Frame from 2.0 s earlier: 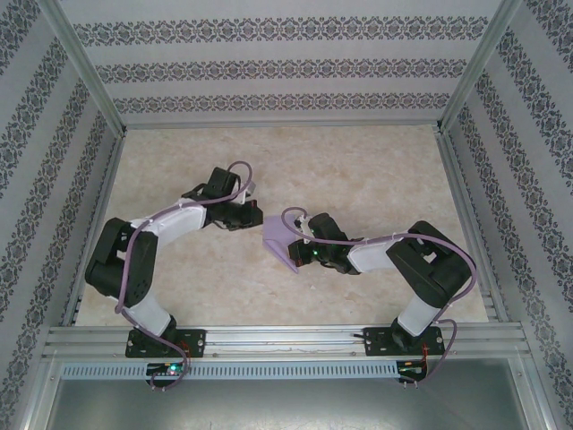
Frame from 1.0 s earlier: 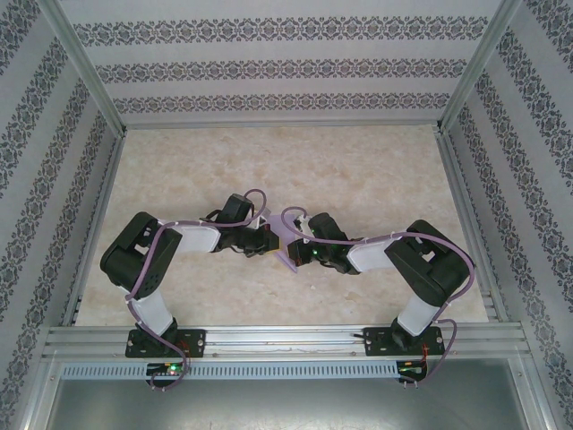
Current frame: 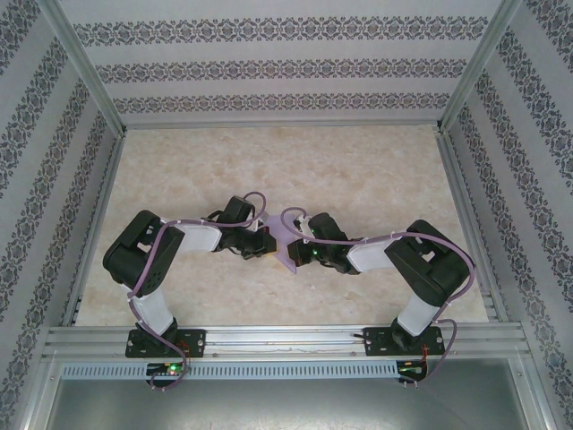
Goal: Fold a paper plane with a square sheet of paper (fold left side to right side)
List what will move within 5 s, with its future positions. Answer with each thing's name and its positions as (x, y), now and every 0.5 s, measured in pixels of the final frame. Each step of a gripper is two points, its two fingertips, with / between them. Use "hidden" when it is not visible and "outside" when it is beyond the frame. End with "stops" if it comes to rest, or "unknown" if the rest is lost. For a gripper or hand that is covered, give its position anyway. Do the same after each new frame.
robot's left gripper: (277, 250)/(277, 250) (276, 251)/(276, 251) (276, 252)/(276, 252) (276, 251)/(276, 251) (276, 251)/(276, 251) (276, 251)/(276, 251) (276, 251)/(276, 251) (276, 252)/(276, 252) (276, 250)/(276, 250) (280, 249)/(280, 249) (288, 261)/(288, 261)
robot's right gripper: (289, 250)/(289, 250) (289, 250)/(289, 250) (290, 245)/(294, 244) (289, 248)/(289, 248) (287, 266)/(287, 266) (288, 269)/(288, 269) stops

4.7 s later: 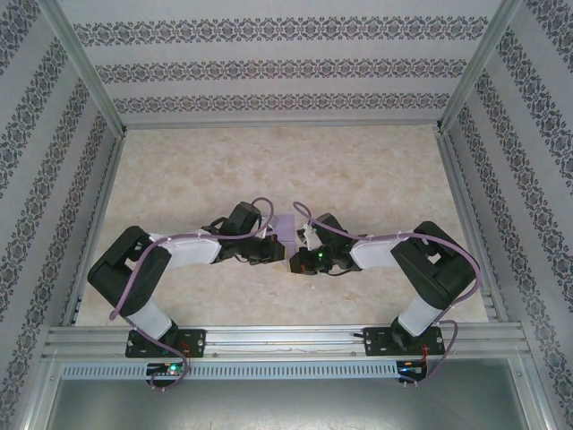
robot's left gripper: (286, 257)/(286, 257) (288, 261)/(288, 261) (288, 260)/(288, 260) (287, 259)/(287, 259) (284, 256)/(284, 256) (273, 247)/(273, 247) (259, 237)/(259, 237) (268, 233)/(268, 233) (283, 253)/(283, 253) stops

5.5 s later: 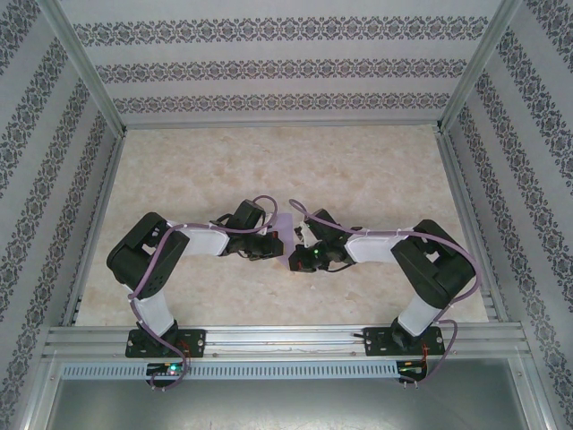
robot's left gripper: (283, 253)/(283, 253) (284, 251)/(284, 251) (285, 243)/(290, 242) (261, 218)/(268, 216) (254, 224)/(262, 221) (257, 230)/(265, 226) (263, 228)/(269, 224) (267, 223)/(267, 223) (268, 218)/(268, 218) stops
robot's right gripper: (290, 269)/(290, 269) (303, 266)/(305, 267) (313, 242)/(322, 242) (292, 234)/(301, 232) (290, 236)/(293, 236) (293, 231)/(293, 231) (293, 232)/(293, 232) (293, 230)/(299, 230) (287, 240)/(301, 234) (281, 249)/(296, 240) (282, 250)/(293, 243)

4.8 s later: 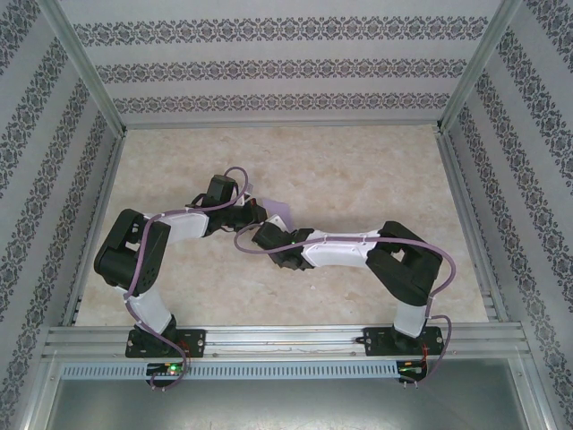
purple paper sheet: (280, 228) (280, 228) (280, 228) (280, 229) (278, 232) (273, 234) (271, 235) stops
robot's left gripper: (269, 219)/(269, 219) (269, 219)/(269, 219) (269, 220)/(269, 220) (268, 220)/(269, 220) (261, 220)/(266, 217) (239, 216)/(245, 213) (249, 231)/(257, 227) (260, 238)/(268, 235) (264, 233)/(272, 230) stops
robot's right gripper: (281, 250)/(293, 242) (285, 249)/(293, 243) (285, 250)/(292, 245) (288, 249)/(292, 246) (290, 250)/(290, 250) (290, 252)/(290, 252) (283, 254)/(283, 254) stops

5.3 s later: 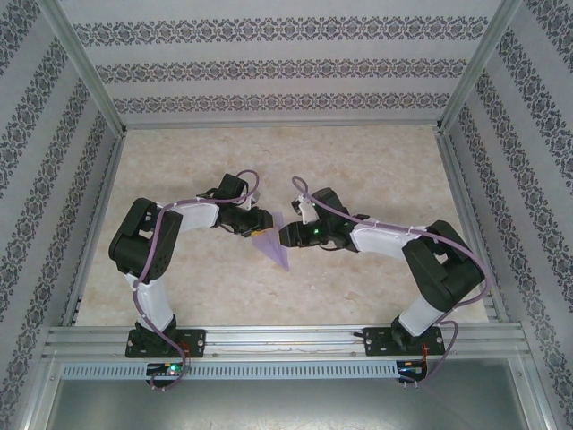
robot's left gripper: (264, 231)/(272, 227) (264, 231)/(272, 227) (264, 231)/(272, 227) (264, 231)/(272, 228) (263, 231)/(272, 228) (263, 231)/(272, 228) (263, 230)/(272, 227) (267, 220)/(268, 219) (275, 232)/(275, 232) stops

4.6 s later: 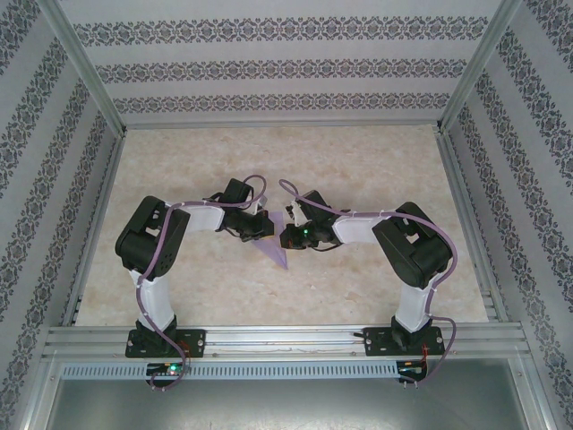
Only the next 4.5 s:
robot's right gripper: (282, 245)/(282, 245) (282, 243)/(285, 243) (282, 236)/(284, 237) (278, 257)/(278, 257) (281, 263)/(281, 263) (281, 264)/(281, 264) (282, 265)/(282, 265) (289, 274)/(289, 274) (278, 253)/(278, 253) (277, 249)/(277, 249)

